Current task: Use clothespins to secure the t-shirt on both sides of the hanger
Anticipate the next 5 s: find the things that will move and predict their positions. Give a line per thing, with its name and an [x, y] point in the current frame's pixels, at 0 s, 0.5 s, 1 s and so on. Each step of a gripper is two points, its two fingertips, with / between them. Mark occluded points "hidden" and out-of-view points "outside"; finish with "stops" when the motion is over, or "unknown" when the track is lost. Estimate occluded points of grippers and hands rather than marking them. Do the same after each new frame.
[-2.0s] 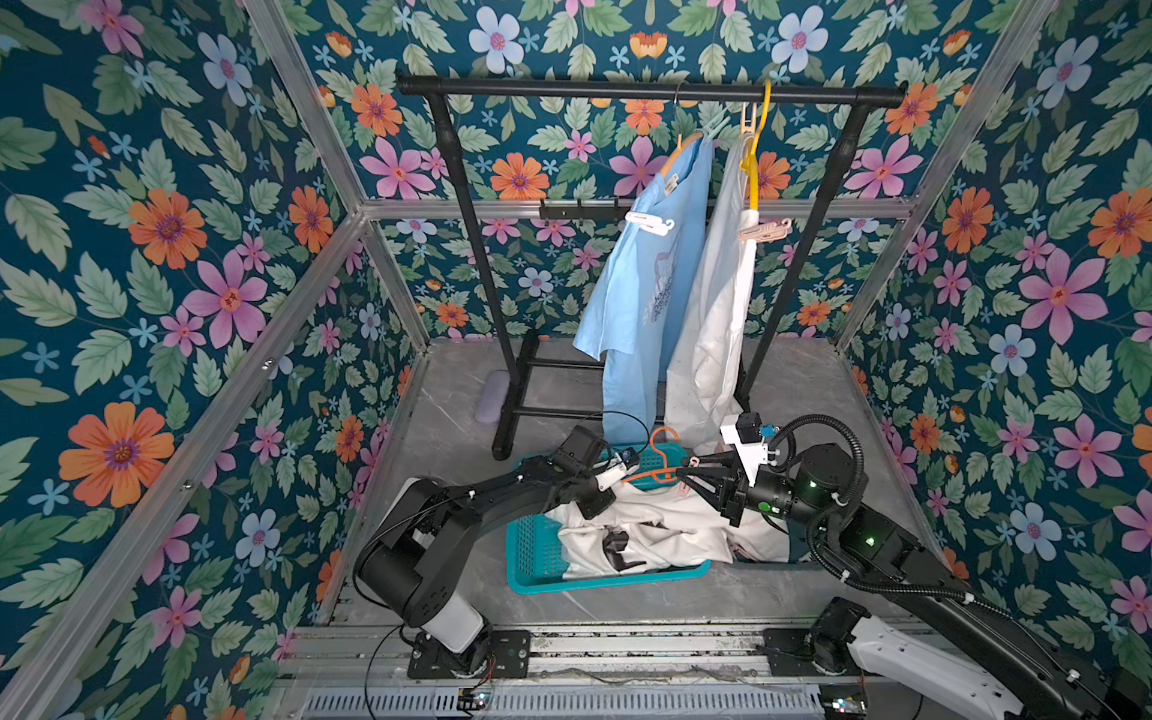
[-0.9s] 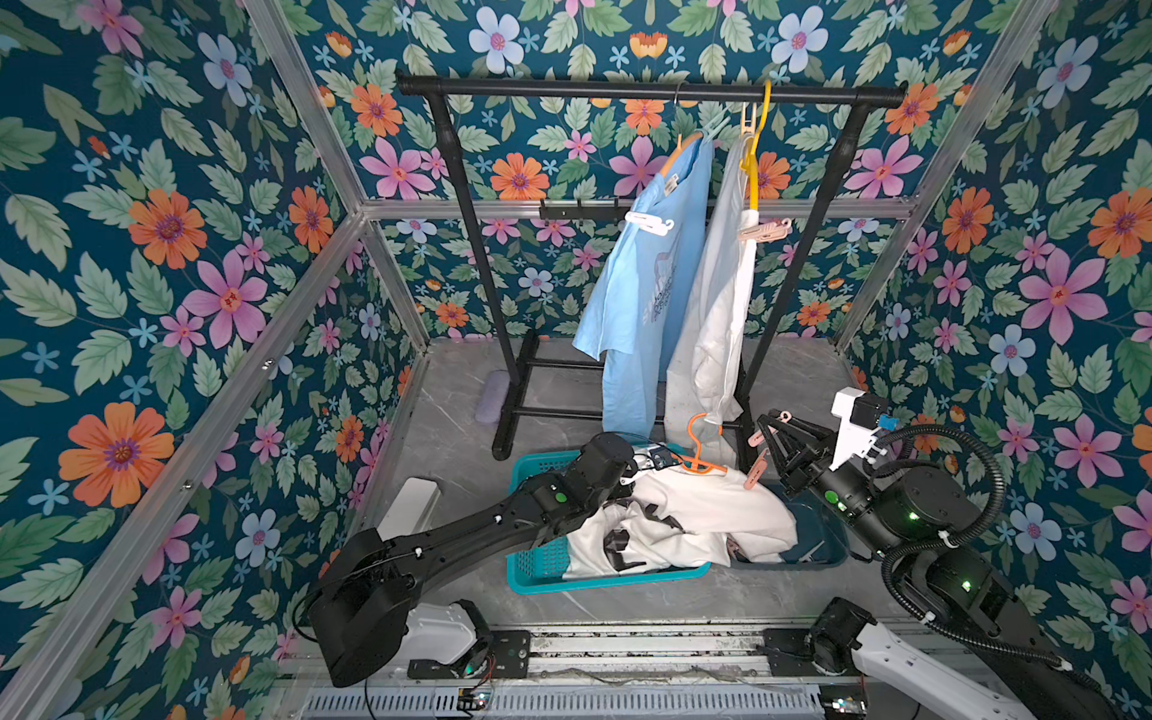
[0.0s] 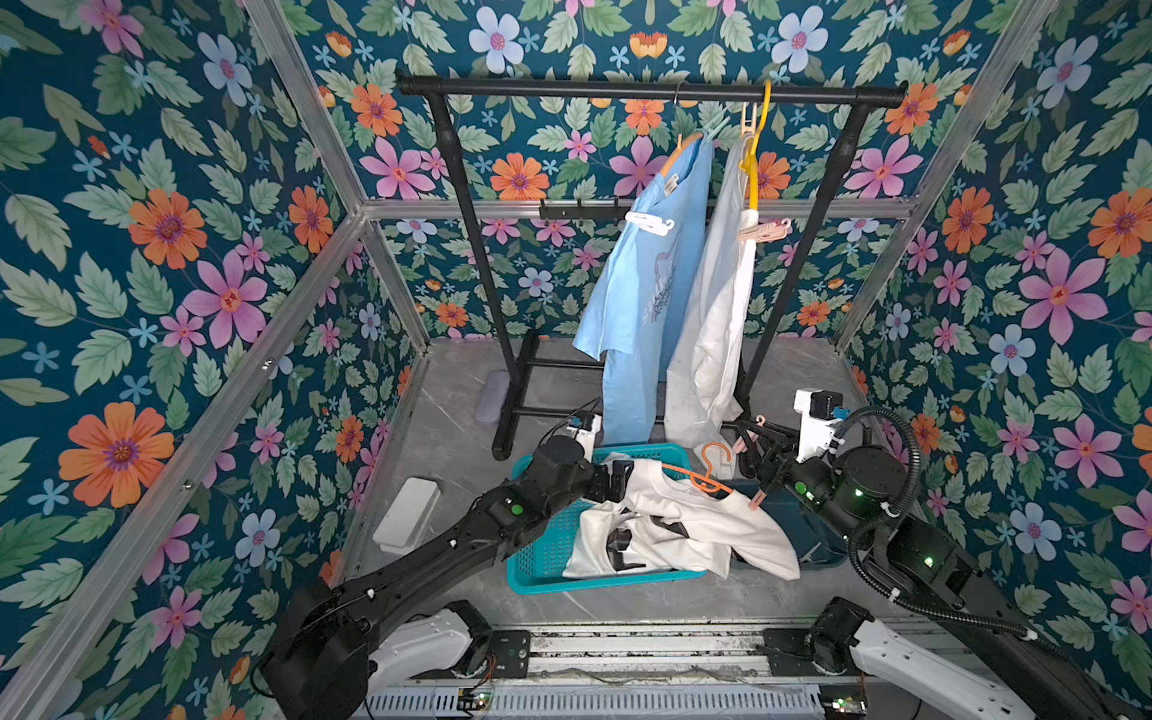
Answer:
white t-shirt with black print: [677, 524] [677, 522] [677, 522] [677, 522] [674, 522] [668, 514] [666, 507] [663, 502] [661, 496] stops
pink clothespin: [749, 434] [738, 434] [738, 434] [738, 434] [739, 435] [723, 434] [686, 439] [686, 430] [686, 422] [687, 414] [688, 409]
pink clothespin: [760, 497] [760, 497] [760, 497] [760, 497] [759, 497] [754, 498] [758, 520] stops
left gripper: [632, 463]/[621, 499] [603, 463]/[598, 491] [610, 453]/[603, 485] [614, 450]/[610, 471] [611, 452]/[610, 459] [606, 431]/[610, 436] [623, 417]/[628, 422] [625, 406]/[630, 412] [628, 395]/[632, 402] [630, 385]/[634, 392] [629, 379]/[635, 386]
right gripper: [734, 428]/[743, 419] [722, 427]/[733, 419] [722, 427]/[733, 419] [722, 427]/[733, 420] [721, 428]/[734, 421] [710, 427]/[721, 420] [671, 433]/[680, 421] [673, 426]/[681, 412] [674, 419]/[682, 404] [676, 412]/[683, 396] [678, 404]/[688, 389]

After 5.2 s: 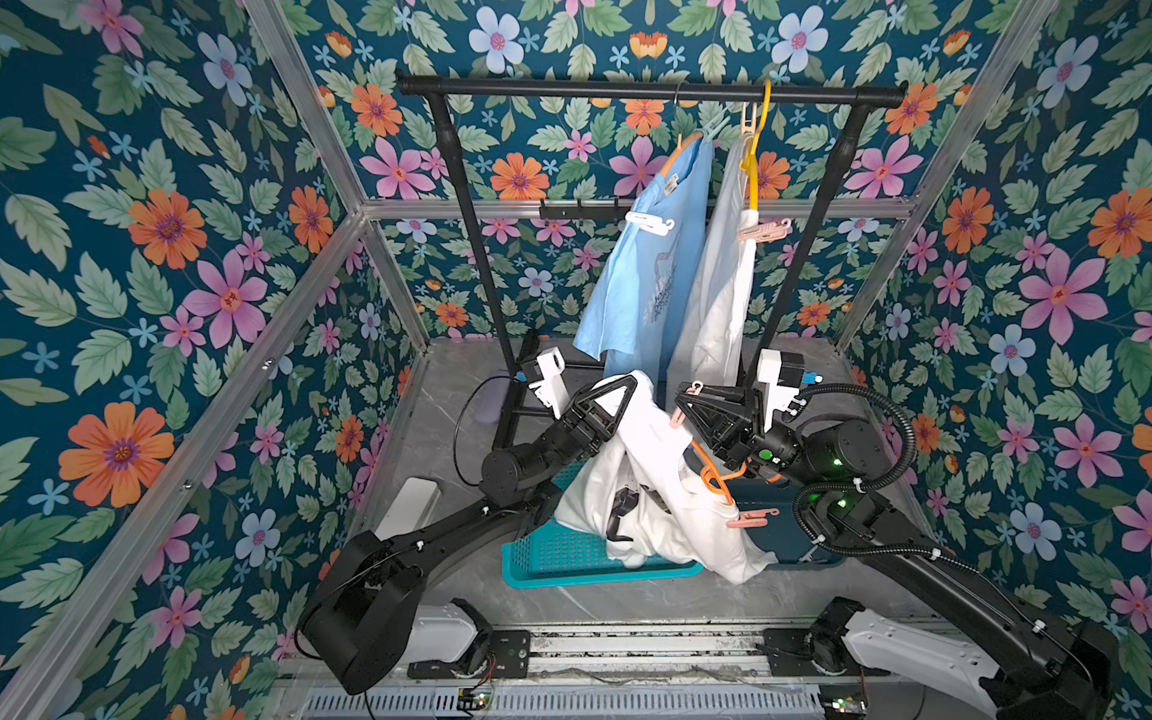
white t-shirt with black print: [659, 488] [661, 488] [661, 488] [659, 490] [661, 490] [657, 484] [639, 463] [602, 452] [582, 450] stops
orange plastic hanger: [709, 468] [711, 472] [707, 475] [704, 477] [709, 473] [709, 463] [681, 423] [632, 385] [605, 368] stops
pink clothespin: [686, 405] [695, 403] [689, 409] [686, 416] [686, 410] [671, 403] [608, 375] [546, 364] [513, 362] stops
pink clothespin: [752, 518] [752, 524] [742, 529] [734, 536] [752, 526] [756, 515] [744, 464] [709, 408] [688, 382] [685, 382] [680, 376]
left gripper: [630, 376]/[635, 383] [635, 374]/[641, 382] [639, 374]/[644, 380] [643, 374]/[648, 380] [637, 371]/[643, 376] [628, 364]/[634, 369] [543, 348]/[551, 354] [474, 357]/[481, 359] [436, 365]/[444, 367] [438, 366]/[446, 368] [442, 374]/[452, 383]
right gripper: [677, 400]/[688, 385] [684, 401]/[695, 385] [680, 405]/[689, 391] [677, 412]/[688, 400] [662, 419]/[688, 394] [713, 385]/[747, 355] [759, 405]/[788, 365] [713, 428]/[747, 390] [688, 424]/[716, 398] [671, 413]/[696, 391] [667, 402]/[683, 393]

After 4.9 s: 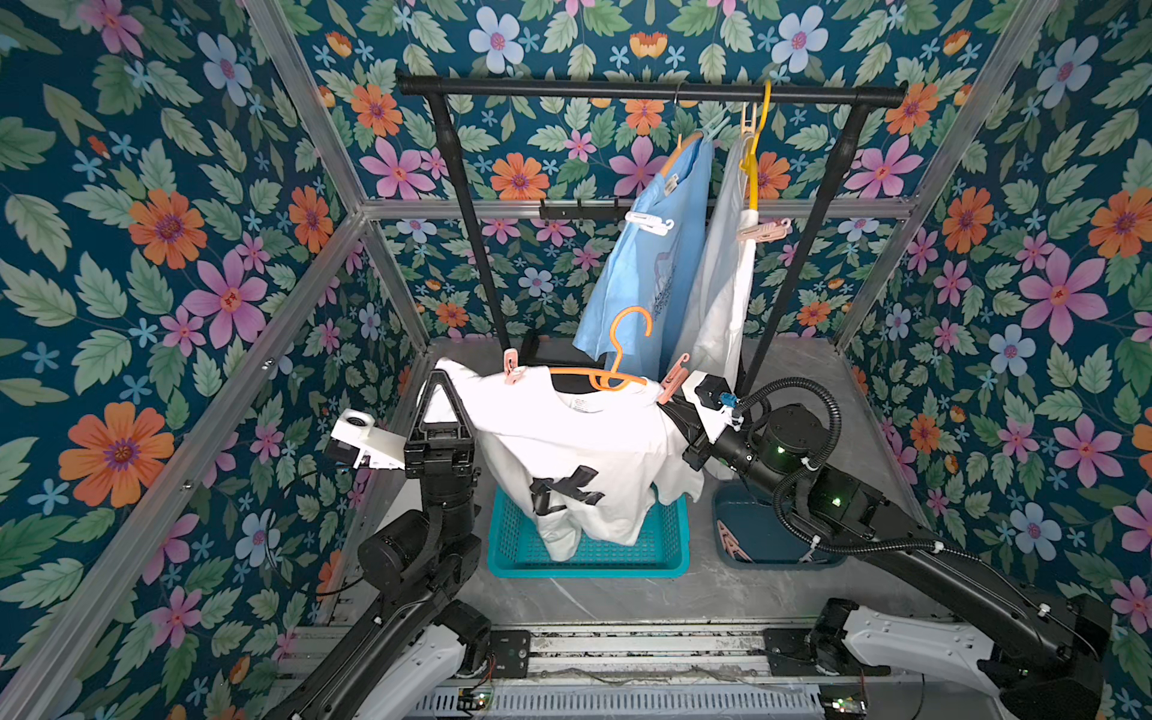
white t-shirt with black print: [574, 450] [591, 448] [609, 445] [622, 457] [635, 472] [634, 484] [634, 482] [634, 484] [612, 465] [549, 396] [453, 333]
orange plastic hanger: [596, 364] [620, 357] [643, 351] [661, 369] [677, 395] [669, 413] [666, 410] [664, 417] [624, 401] [482, 316] [336, 208]
pink clothespin: [509, 365] [524, 359] [539, 352] [553, 381] [568, 417] [562, 446] [563, 442] [562, 454] [528, 459] [384, 441] [286, 373]
pink clothespin: [673, 378] [705, 369] [737, 360] [758, 371] [776, 387] [768, 398] [766, 394] [762, 395] [712, 362] [572, 208] [388, 79]
left gripper: [436, 371]/[443, 373] [468, 387]/[489, 427] [499, 404]/[534, 481] [525, 410]/[556, 478] [550, 413]/[571, 462] [575, 421]/[584, 459] [568, 427]/[583, 475] [557, 447]/[567, 477] [525, 458]/[531, 467] [415, 433]/[431, 432] [341, 370]/[354, 369]
right gripper: [661, 403]/[677, 394] [693, 395]/[706, 387] [726, 387]/[736, 379] [748, 397]/[758, 390] [768, 413]/[779, 404] [762, 420]/[773, 411] [761, 417]/[772, 408] [752, 422]/[775, 393] [746, 425]/[814, 370] [780, 428]/[865, 374] [748, 431]/[823, 376]

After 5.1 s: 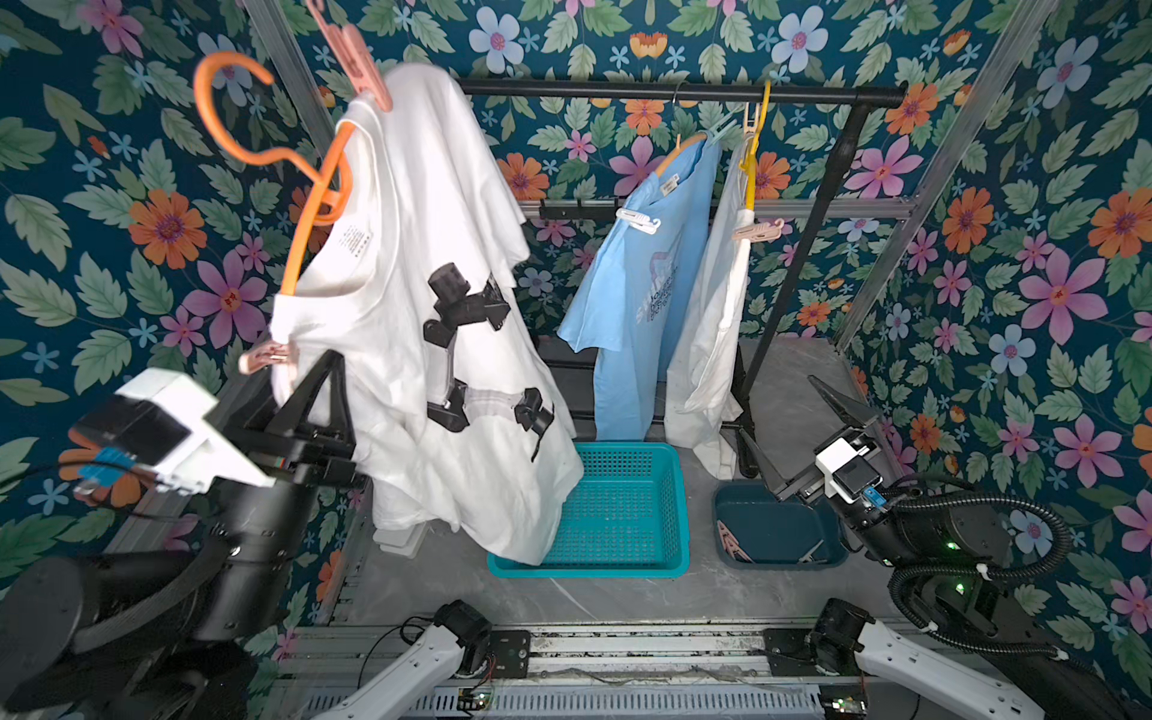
white t-shirt with black print: [432, 320] [524, 284] [546, 317] [539, 308] [547, 280] [546, 284] [545, 288] stops
orange plastic hanger: [306, 185] [488, 162] [530, 187] [516, 162] [522, 136] [521, 142] stops
pink clothespin: [268, 356] [466, 256] [511, 251] [504, 215] [506, 191] stops
pink clothespin: [349, 54] [517, 101] [551, 144] [538, 129] [543, 91] [543, 105] [542, 119] stops
turquoise perforated basket: [589, 509] [589, 509] [589, 509] [589, 509] [589, 509] [589, 509] [589, 509] [589, 509] [589, 509] [594, 517] [620, 560]
left gripper: [328, 355]/[340, 355] [470, 275]/[477, 275] [505, 273]/[512, 273] [500, 242]/[507, 242] [504, 219]/[514, 219] [497, 225]/[522, 225] [490, 230]/[529, 230] [475, 326]/[508, 314] [463, 372]/[500, 364] [452, 378]/[491, 372] [445, 377]/[484, 371]
right gripper: [738, 432]/[810, 376] [716, 439]/[772, 389] [707, 443]/[761, 391] [701, 451]/[751, 400] [685, 470]/[724, 417] [665, 507]/[690, 450] [644, 544]/[655, 482] [604, 574]/[615, 526] [594, 588]/[602, 555] [604, 576]/[608, 563] [628, 558]/[631, 548]

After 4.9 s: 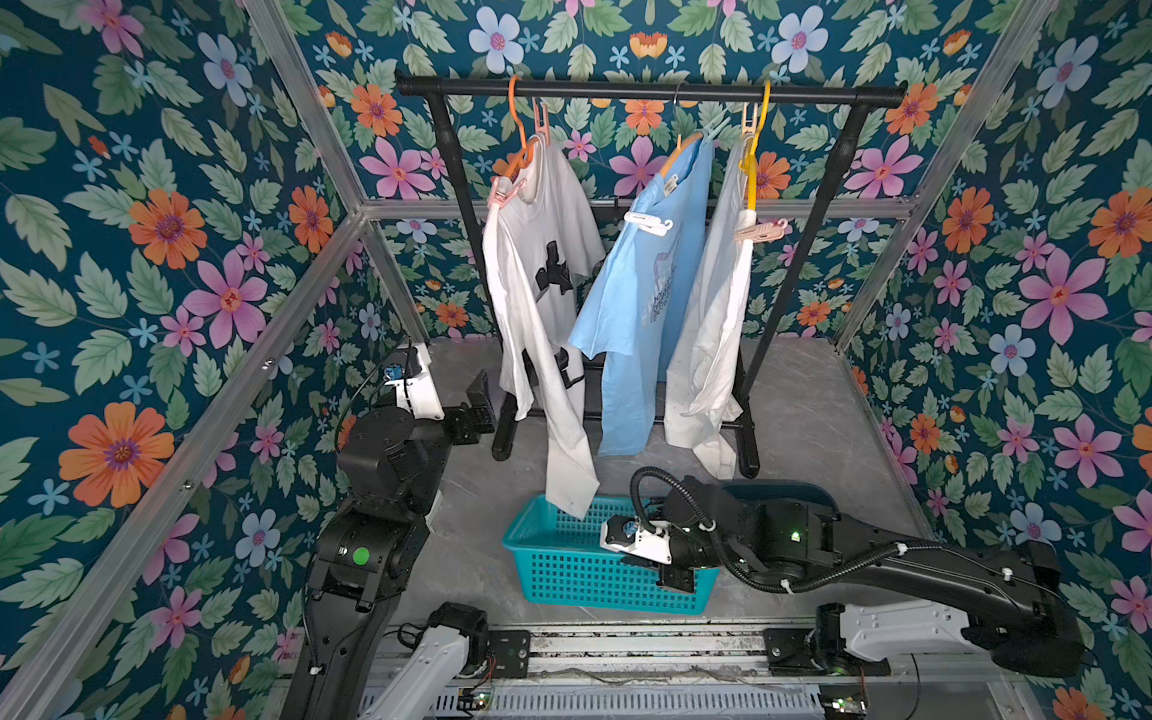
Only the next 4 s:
turquoise perforated basket: [616, 553] [635, 589] [626, 555] [617, 521] [614, 496] stops
left gripper: [445, 376]/[484, 371] [445, 378]/[484, 373] [447, 381]/[486, 376] [450, 384]/[488, 380] [449, 391]/[488, 387] [427, 420]/[470, 414] [418, 449]/[464, 441] [432, 450]/[474, 442] [446, 435]/[489, 431]
right gripper: [623, 560]/[626, 549] [648, 553]/[652, 542] [635, 560]/[638, 549] [622, 568]/[624, 556] [622, 555]/[626, 533] [688, 485]/[703, 453] [757, 450]/[785, 433] [774, 444]/[808, 439] [766, 440]/[801, 435]

